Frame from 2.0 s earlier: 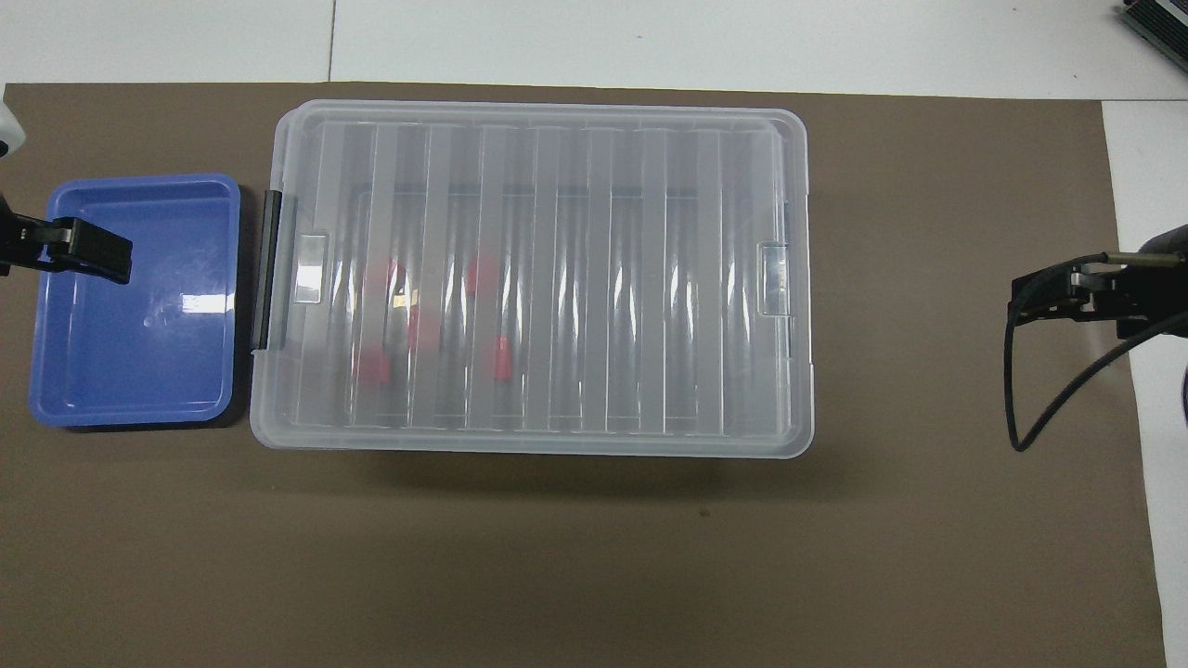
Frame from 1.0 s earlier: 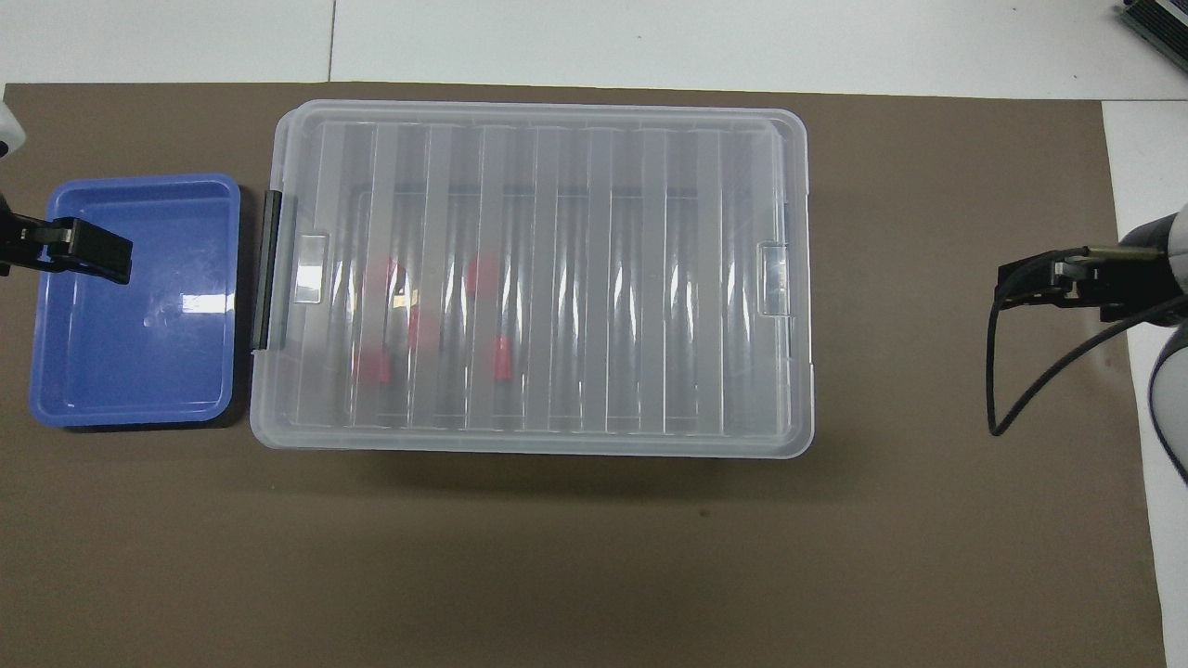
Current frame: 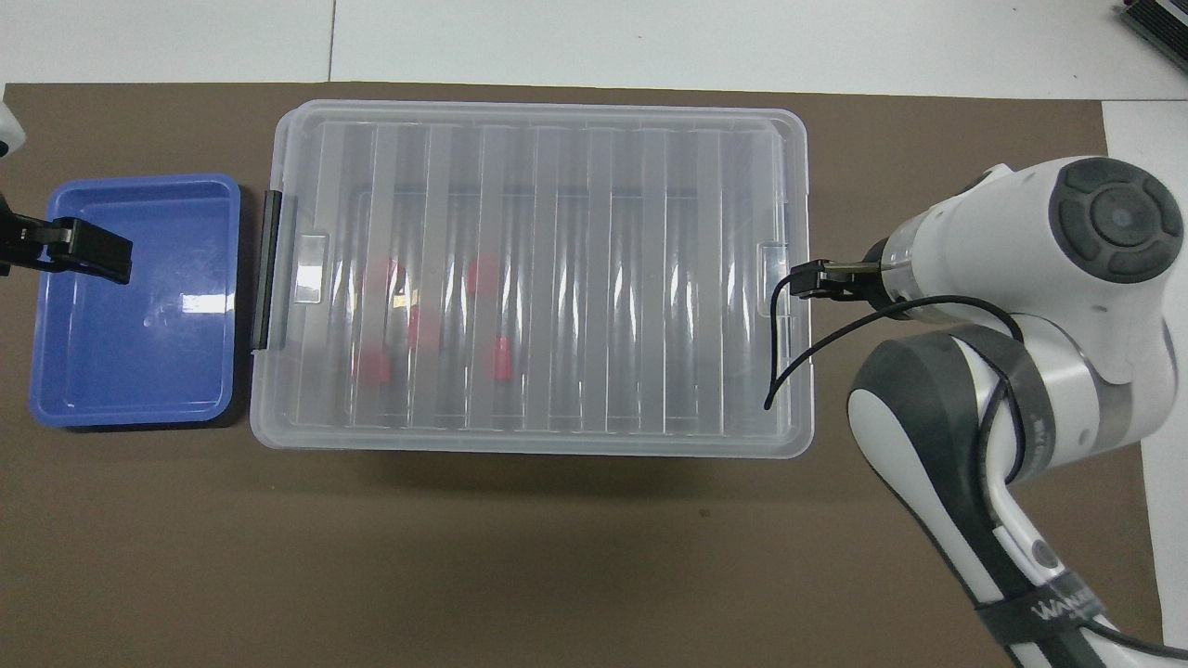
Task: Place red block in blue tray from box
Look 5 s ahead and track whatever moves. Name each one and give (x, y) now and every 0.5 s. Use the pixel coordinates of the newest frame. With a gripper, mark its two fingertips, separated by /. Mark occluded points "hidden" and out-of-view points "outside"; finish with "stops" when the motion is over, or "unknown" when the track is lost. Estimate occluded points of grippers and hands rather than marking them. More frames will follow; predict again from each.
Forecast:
clear ribbed plastic lid: (538, 276) (538, 276) (563, 277) (635, 279) (707, 281) (756, 283) stops
robot's left gripper: (115, 269)/(2, 263) (115, 269)/(2, 263) (115, 269)/(2, 263) (115, 269)/(2, 263) (116, 270)/(3, 263) (172, 261)/(65, 272) (375, 266)/(284, 292) (424, 279)/(352, 301) (434, 299)/(369, 319) (457, 312)/(394, 329) (457, 316)/(395, 332)
robot's right gripper: (887, 295)/(807, 289) (871, 295)/(794, 289) (892, 288)/(816, 289) (954, 272)/(882, 292) (1016, 262)/(954, 303) (1054, 261)/(998, 311) (1055, 263)/(1000, 313) (1077, 292)/(1003, 325) (1058, 303)/(968, 300) (1096, 280)/(997, 268) (1123, 287)/(1020, 274)

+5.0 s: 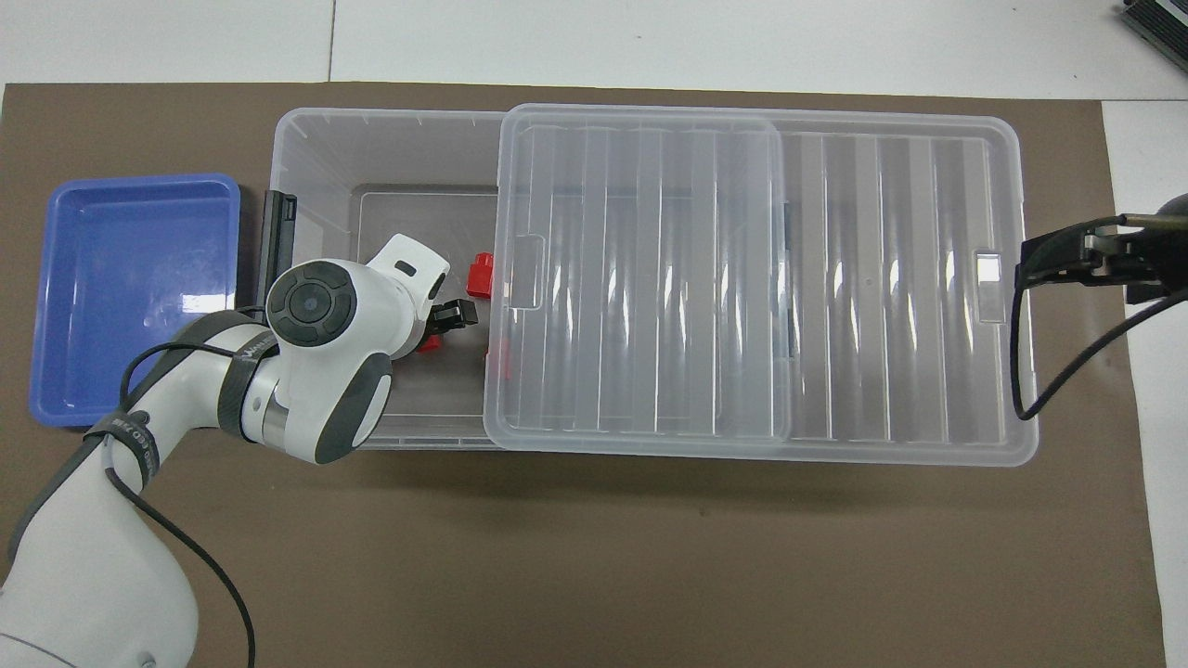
clear ribbed plastic lid: (761, 284) (761, 284) (761, 284) (761, 284) (761, 284) (761, 284) (761, 284) (750, 283) (709, 281) (648, 280) (593, 278)
red block: (423, 330) (425, 330) (425, 326) (355, 287) (194, 260) (152, 267) (113, 275) (142, 285) (141, 294) stops
robot's left gripper: (456, 317)/(394, 332) (448, 323)/(403, 334) (434, 319)/(411, 325) (386, 282)/(357, 288) (217, 257)/(185, 256) (57, 254)/(25, 250) (126, 279)/(101, 277) (160, 289)/(136, 288) (147, 297)/(124, 297) (153, 300)/(129, 300) (167, 302)/(114, 302)
robot's right gripper: (1122, 291)/(1019, 278) (1119, 300)/(1016, 287) (1117, 301)/(1014, 287) (1109, 294)/(1013, 281) (1086, 287)/(1071, 283) (1090, 286)/(1089, 286) (1052, 279)/(1051, 279) (1022, 275)/(1021, 275) (978, 272)/(978, 272) (916, 273)/(916, 273) (865, 280)/(864, 280)

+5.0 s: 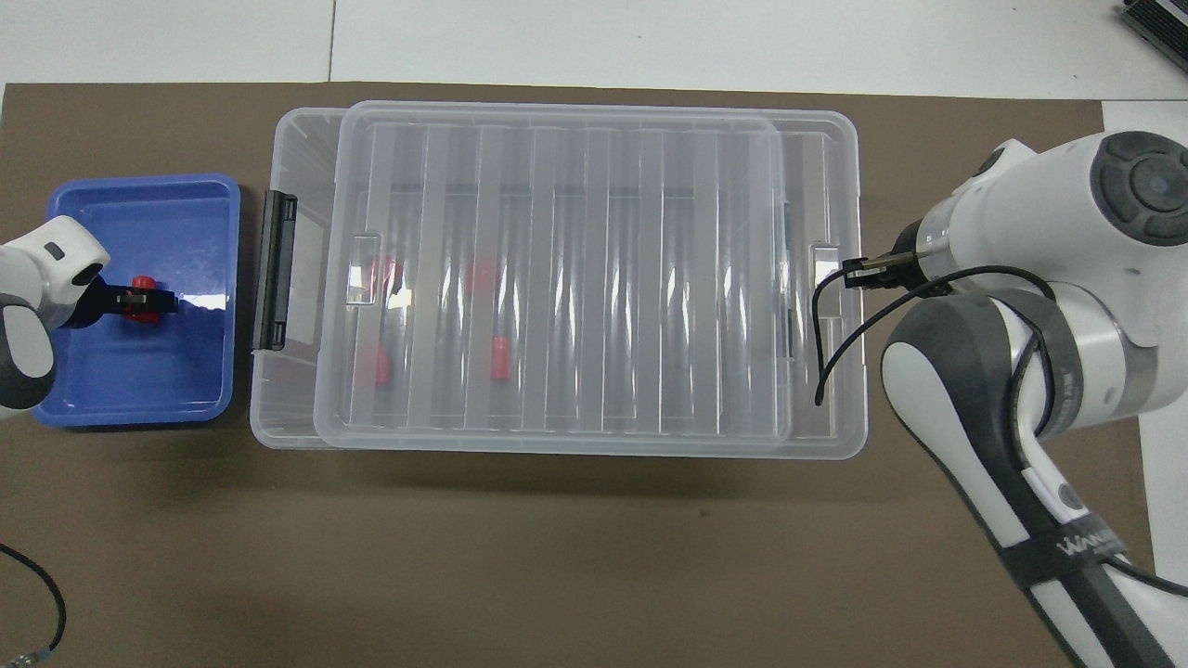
clear ribbed plastic lid: (594, 278) (562, 278) (546, 277) (540, 276) stops
robot's left gripper: (167, 302)/(115, 302) (113, 269)/(56, 268) (135, 250)/(51, 249) (214, 296)/(116, 281) (205, 300)/(106, 288) (191, 302)/(89, 290) (198, 299)/(98, 287) (185, 298)/(85, 287) stops
robot's right gripper: (866, 279)/(865, 279) (838, 285)/(837, 285) (823, 288)/(822, 288) (817, 290)/(817, 290) (813, 291)/(813, 291) (850, 297)/(849, 297) (963, 296)/(919, 292) (1087, 302)/(991, 286) (1122, 305)/(1019, 289) (1109, 314)/(1006, 300) (1106, 314)/(1003, 301)

